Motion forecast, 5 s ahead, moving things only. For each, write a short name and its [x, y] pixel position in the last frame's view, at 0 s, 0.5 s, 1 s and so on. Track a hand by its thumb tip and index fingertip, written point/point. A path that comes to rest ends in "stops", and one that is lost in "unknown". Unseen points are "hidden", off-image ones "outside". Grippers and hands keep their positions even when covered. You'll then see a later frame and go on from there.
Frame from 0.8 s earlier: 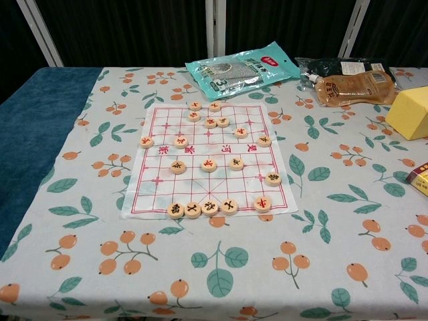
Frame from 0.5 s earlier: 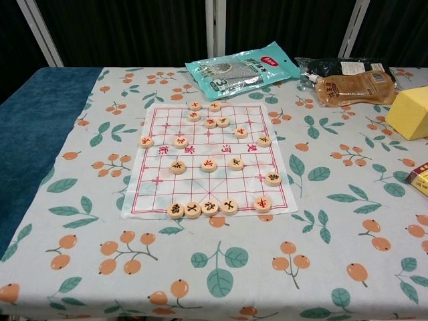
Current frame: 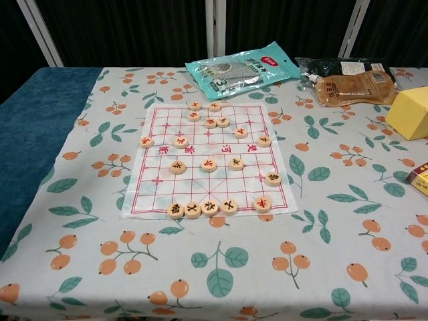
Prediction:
five-fingered robot hand: outside [187, 114]/[217, 78] [223, 124]/[248, 94] [259, 138]/[280, 113] [262, 146]/[280, 122] [254, 150]/[271, 129] [253, 152]/[267, 135] [256, 150]/[269, 136] [258, 148]/[268, 138] [258, 149]/[265, 140] [258, 141]/[265, 131]

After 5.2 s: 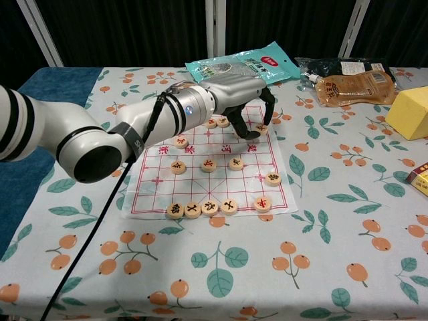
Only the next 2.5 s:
five-fingered robot hand: [259, 134]/[265, 124] [257, 131]/[263, 121] [260, 129]/[265, 120] [259, 122]/[275, 98] [195, 81]/[213, 47] outside

